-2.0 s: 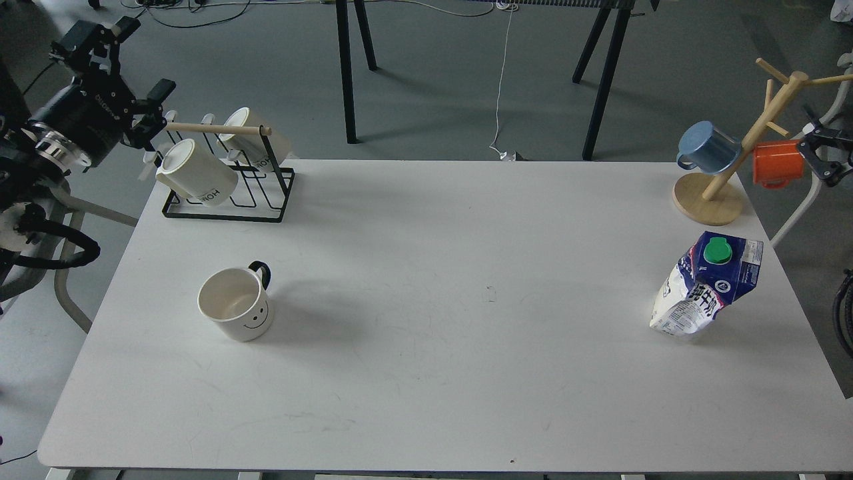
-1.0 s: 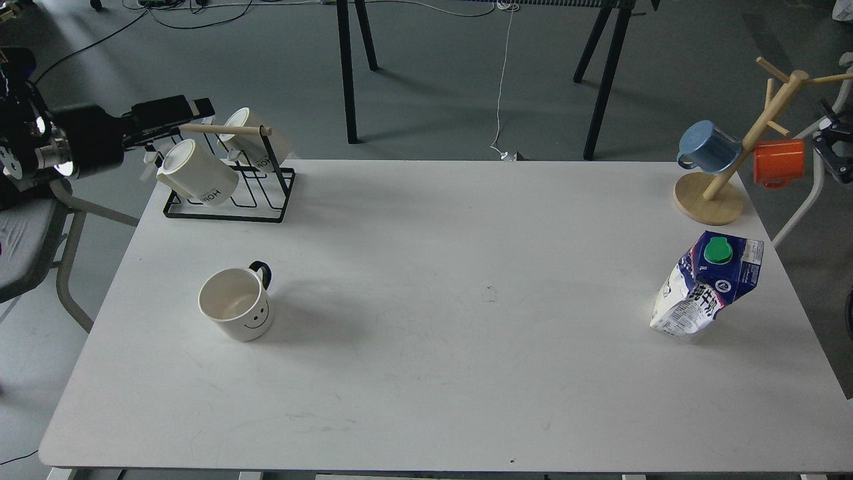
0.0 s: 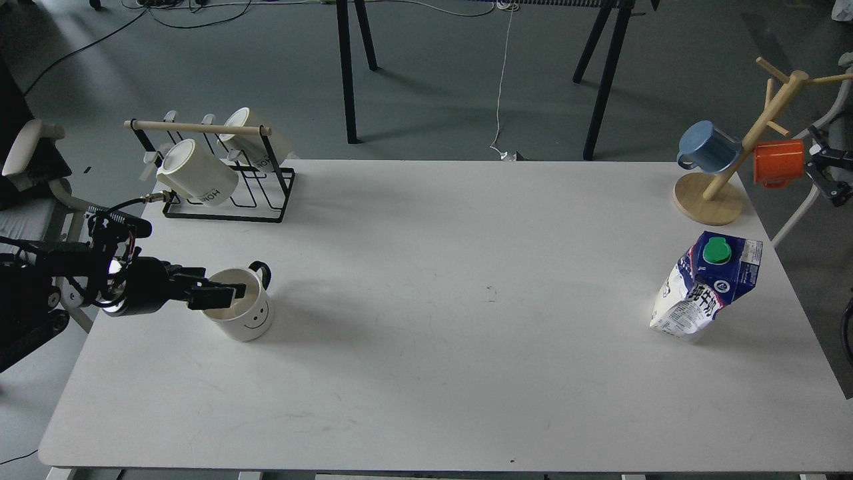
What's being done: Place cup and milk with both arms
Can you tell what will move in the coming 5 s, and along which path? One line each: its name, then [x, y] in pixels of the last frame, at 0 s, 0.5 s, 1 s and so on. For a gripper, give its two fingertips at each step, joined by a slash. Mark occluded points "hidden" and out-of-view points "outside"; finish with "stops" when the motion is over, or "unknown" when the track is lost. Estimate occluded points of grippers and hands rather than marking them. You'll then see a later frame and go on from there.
white smiley mug with black handle: [236, 301] [236, 301] [266, 264] [359, 242] [431, 296] [428, 313] stops
blue and white milk carton with green cap: [704, 283] [704, 283] [704, 283] [704, 283] [704, 283] [704, 283] [704, 283] [704, 283] [704, 283] [684, 276] [697, 271]
robot's left gripper: [240, 289]/[202, 275] [230, 290]/[224, 288] [226, 269]/[224, 268] [362, 220]/[360, 220] [425, 283]/[421, 280] [426, 289]/[402, 278] [368, 162]/[350, 188] [302, 115]/[297, 153] [303, 127]/[298, 164] [300, 141]/[295, 178] [302, 143]/[296, 180]
robot's right gripper: outside/[814, 131] outside/[819, 131] outside/[841, 121] outside outside outside/[848, 161] outside [807, 333]/[741, 350] [732, 322]/[674, 338] [691, 308]/[636, 325] [739, 289]/[678, 302]

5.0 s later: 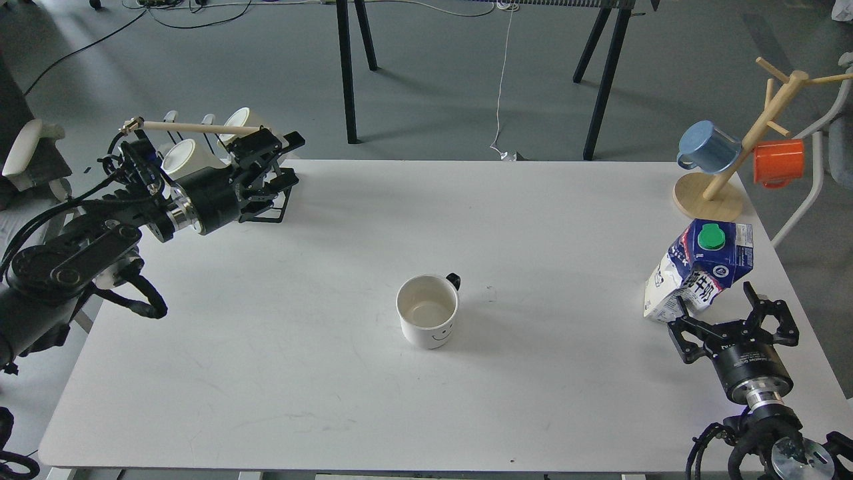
blue and white milk carton with green cap: [697, 271] [701, 271] [701, 271] [700, 271] [669, 261] [599, 242] [515, 274] [501, 277] [495, 287] [496, 289] [504, 288]
robot's left gripper: [302, 143]/[296, 180] [300, 151]/[294, 187] [300, 152]/[294, 189] [295, 158]/[289, 195] [297, 159]/[291, 196] [293, 160]/[286, 197] stops
robot's right gripper: [741, 288]/[680, 301] [752, 286]/[690, 298] [732, 276]/[671, 289] [701, 261]/[676, 266] [678, 255]/[659, 260] [595, 229]/[579, 236] [520, 270]/[505, 279] [506, 274]/[490, 284] [504, 284]/[482, 301] [518, 281]/[475, 312] [531, 286]/[485, 319]

